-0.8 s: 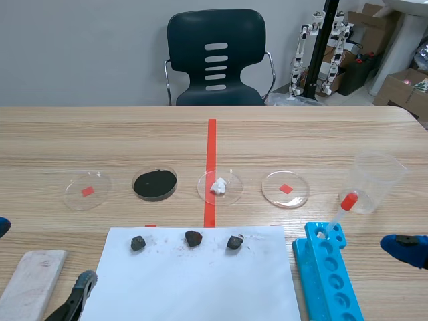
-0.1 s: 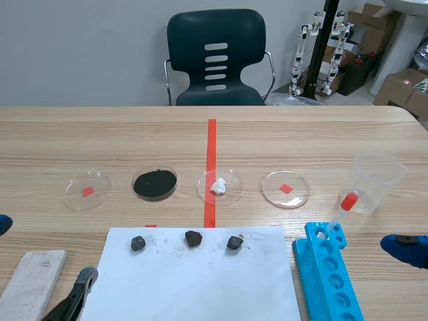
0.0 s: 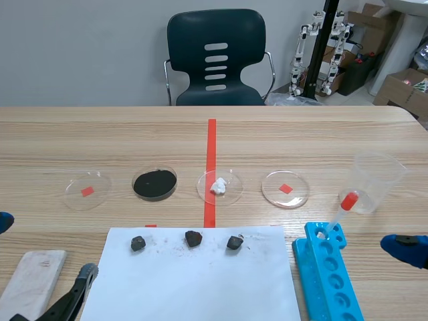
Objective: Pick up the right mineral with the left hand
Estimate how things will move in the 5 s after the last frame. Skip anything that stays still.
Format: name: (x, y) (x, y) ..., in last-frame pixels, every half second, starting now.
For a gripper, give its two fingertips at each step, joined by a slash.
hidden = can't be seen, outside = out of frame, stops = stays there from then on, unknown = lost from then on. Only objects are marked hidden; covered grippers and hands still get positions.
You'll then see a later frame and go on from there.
robot's left gripper: (4, 223)/(80, 263) (11, 206)/(84, 243) (18, 164)/(92, 201) (24, 168)/(94, 197) (123, 181)/(184, 214) (171, 178)/(230, 202) (202, 189)/(257, 211) (206, 222)/(258, 243) (210, 230)/(262, 251) (214, 230)/(255, 247) (221, 228)/(249, 239)

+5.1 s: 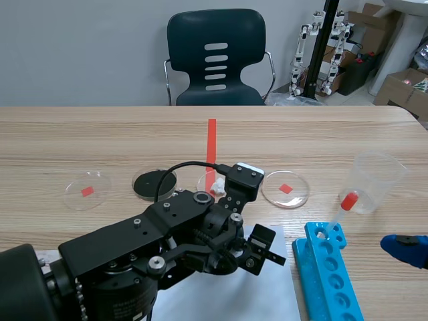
dark gray mineral: hidden hidden hidden hidden hidden (140, 169) (98, 186) (57, 245) (57, 242) stops
robot's left gripper: (221, 229)/(247, 239) (220, 232)/(244, 241) (222, 234)/(242, 242) (227, 238)/(236, 242) (227, 230)/(236, 233) (175, 178)/(185, 180) (93, 182)/(104, 185) (48, 240)/(61, 247) stops

